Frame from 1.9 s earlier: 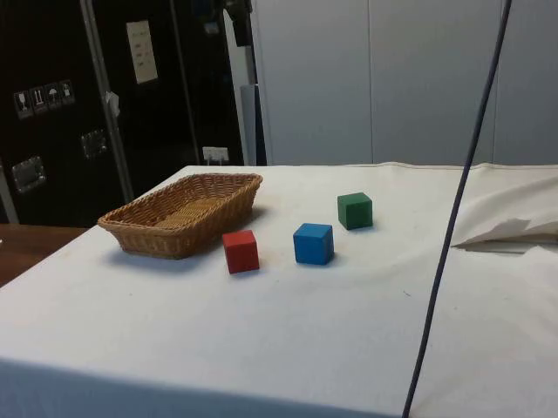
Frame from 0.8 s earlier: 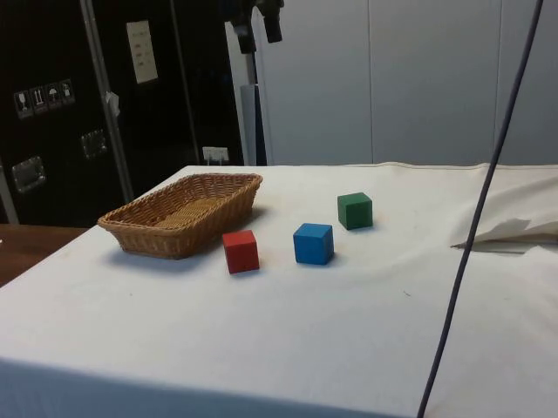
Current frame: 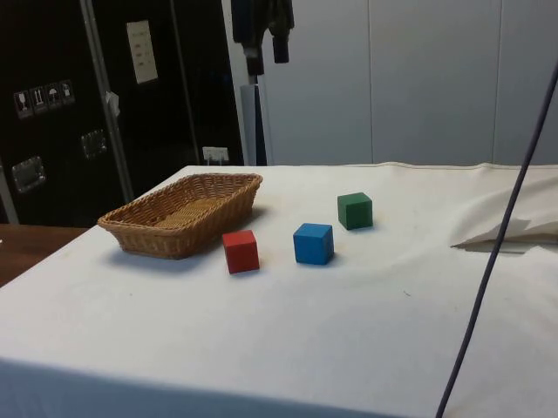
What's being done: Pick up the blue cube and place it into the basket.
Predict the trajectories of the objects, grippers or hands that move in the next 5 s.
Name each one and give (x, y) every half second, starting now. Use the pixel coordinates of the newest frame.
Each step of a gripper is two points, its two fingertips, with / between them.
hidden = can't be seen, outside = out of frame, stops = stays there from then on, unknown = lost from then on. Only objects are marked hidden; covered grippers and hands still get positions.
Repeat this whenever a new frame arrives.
black two-finger gripper: (256, 73)/(282, 61) (262, 84)/(285, 72) (280, 111)/(298, 97) (297, 121)/(313, 104) (304, 130)/(321, 112) (300, 150)/(319, 132) (298, 172)/(318, 153) (297, 195)/(316, 174) (301, 211)/(318, 189) (304, 222)/(320, 201) (306, 232)/(320, 209)

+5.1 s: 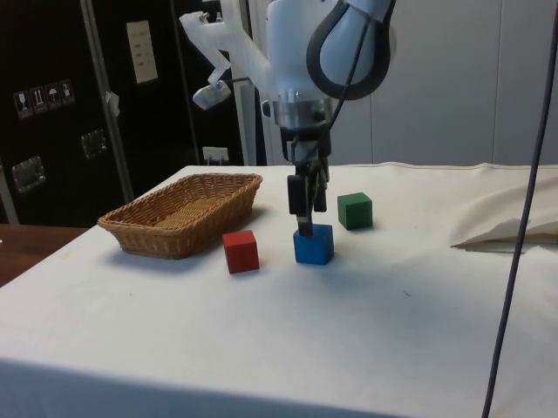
blue cube: (314, 244) (314, 244) (314, 244) (313, 242) (312, 237) (308, 211) (302, 181) (297, 150) (291, 133) (269, 135) (240, 143)
black two-finger gripper: (306, 234)/(320, 211) (304, 240)/(319, 219) (305, 250)/(320, 227) (305, 253)/(319, 232) (304, 251)/(316, 232) (301, 226)/(313, 210) (296, 195)/(308, 181) (291, 165)/(303, 152) (284, 148)/(297, 137) (261, 150)/(275, 139) (231, 158)/(246, 146)

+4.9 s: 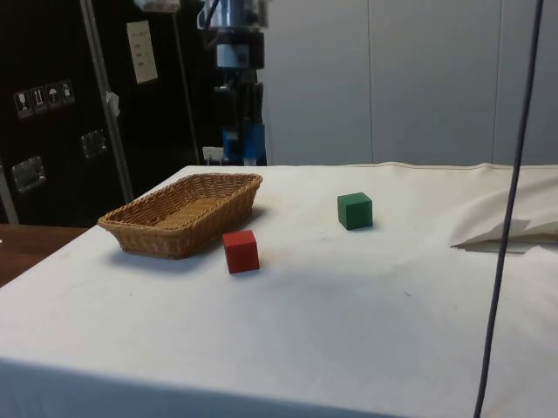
blue cube: (244, 141) (221, 151) (200, 160) (185, 167) (181, 177) (184, 192) (185, 206) (185, 212) stops
black two-finger gripper: (236, 156)/(250, 144) (212, 165)/(228, 153) (190, 173)/(208, 161) (175, 181)/(194, 168) (170, 191)/(189, 178) (173, 206)/(192, 192) (177, 222)/(194, 206) (175, 228)/(197, 209) (169, 211)/(194, 191) (163, 183)/(188, 164) (157, 155)/(183, 138)

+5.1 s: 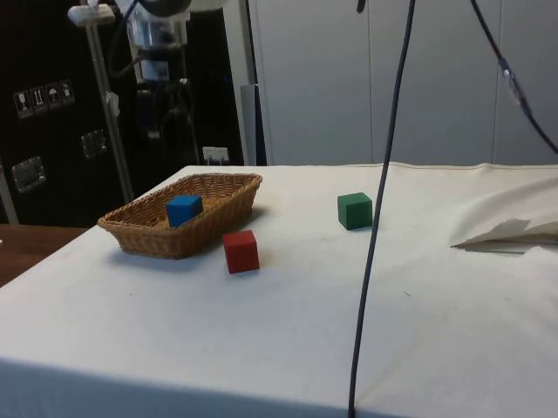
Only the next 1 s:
black two-finger gripper: (156, 149)/(181, 132) (161, 118)/(186, 103) (177, 84)/(198, 72)

